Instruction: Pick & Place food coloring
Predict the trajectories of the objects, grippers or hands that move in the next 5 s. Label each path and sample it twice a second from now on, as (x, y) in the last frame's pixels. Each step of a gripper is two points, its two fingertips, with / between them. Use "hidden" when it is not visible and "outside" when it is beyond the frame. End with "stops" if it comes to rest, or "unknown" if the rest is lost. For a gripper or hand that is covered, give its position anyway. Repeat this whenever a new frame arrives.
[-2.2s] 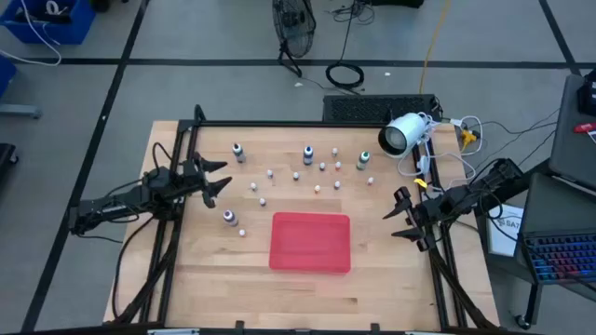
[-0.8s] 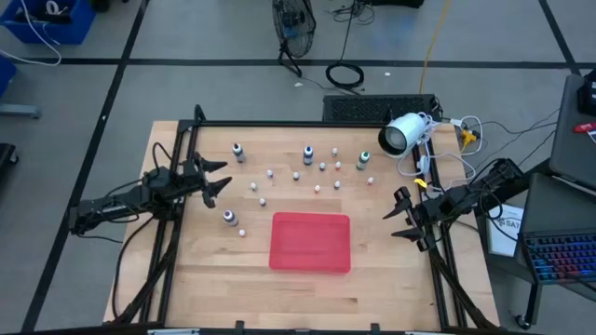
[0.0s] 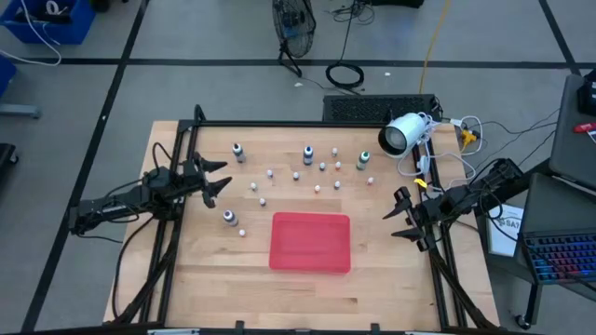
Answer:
robot's right gripper: (389, 233)/(383, 218) (390, 232)/(384, 217) (408, 210)/(400, 197) (389, 183)/(391, 172) (377, 171)/(385, 162) (371, 175)/(378, 167) (364, 181)/(371, 173) (362, 182)/(369, 174) (365, 180)/(370, 173) (366, 178)/(368, 176) (352, 189)/(354, 186)

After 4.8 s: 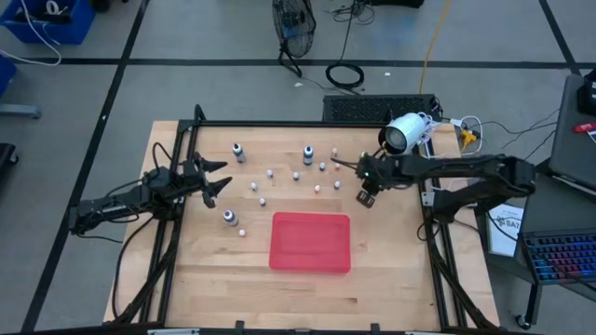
robot's right gripper: (361, 183)/(362, 180) (340, 206)/(341, 203) (330, 237)/(331, 234) (310, 243)/(310, 239) (308, 243)/(308, 239) (308, 247)/(309, 237) (319, 222)/(319, 211) (337, 189)/(339, 178) (335, 180)/(337, 167) (335, 183)/(338, 170) (332, 187)/(335, 175)

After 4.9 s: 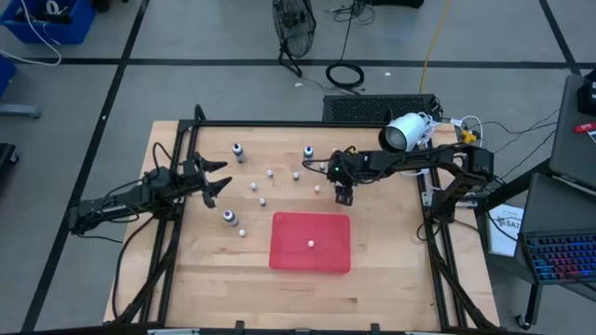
robot's right gripper: (333, 187)/(336, 175) (333, 187)/(335, 176) (333, 187)/(335, 178) (332, 184)/(333, 180) (323, 185)/(323, 182) (315, 223)/(315, 220) (319, 233)/(318, 230) (320, 237)/(318, 227) (322, 185)/(324, 173) (326, 133)/(329, 123) (333, 148)/(337, 138)

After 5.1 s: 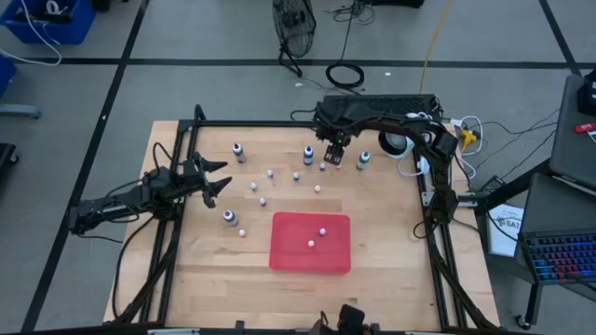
robot's right gripper: (333, 151)/(337, 141) (329, 155)/(333, 146) (329, 156)/(332, 147) (331, 155)/(335, 146) (332, 155)/(335, 146) (333, 152)/(334, 148) (332, 153)/(334, 147) (330, 154)/(331, 151) (330, 150)/(331, 147) (319, 210)/(319, 206) (320, 257)/(320, 254)

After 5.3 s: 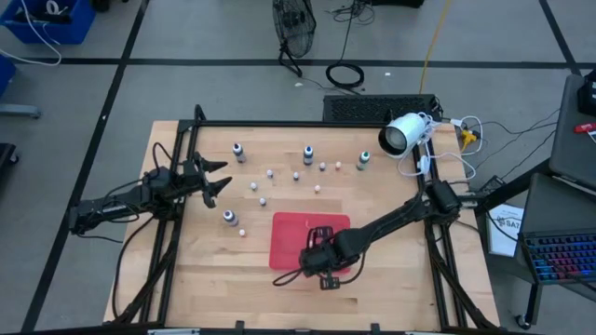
robot's right gripper: (318, 262)/(317, 259) (317, 262)/(317, 253) (320, 260)/(321, 247) (320, 201)/(323, 188) (333, 159)/(339, 150) (334, 166)/(340, 158) (332, 168)/(338, 160) (333, 168)/(339, 161) (336, 164)/(338, 162) (325, 175)/(326, 172) (304, 221)/(304, 218)

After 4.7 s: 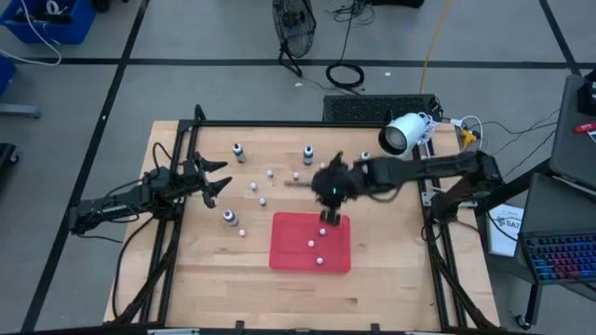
robot's right gripper: (316, 196)/(317, 193) (302, 228)/(302, 225) (309, 228)/(309, 225) (309, 229)/(309, 225) (307, 231)/(307, 221) (309, 195)/(310, 184) (320, 156)/(325, 147) (319, 161)/(323, 153) (323, 170)/(326, 162) stops

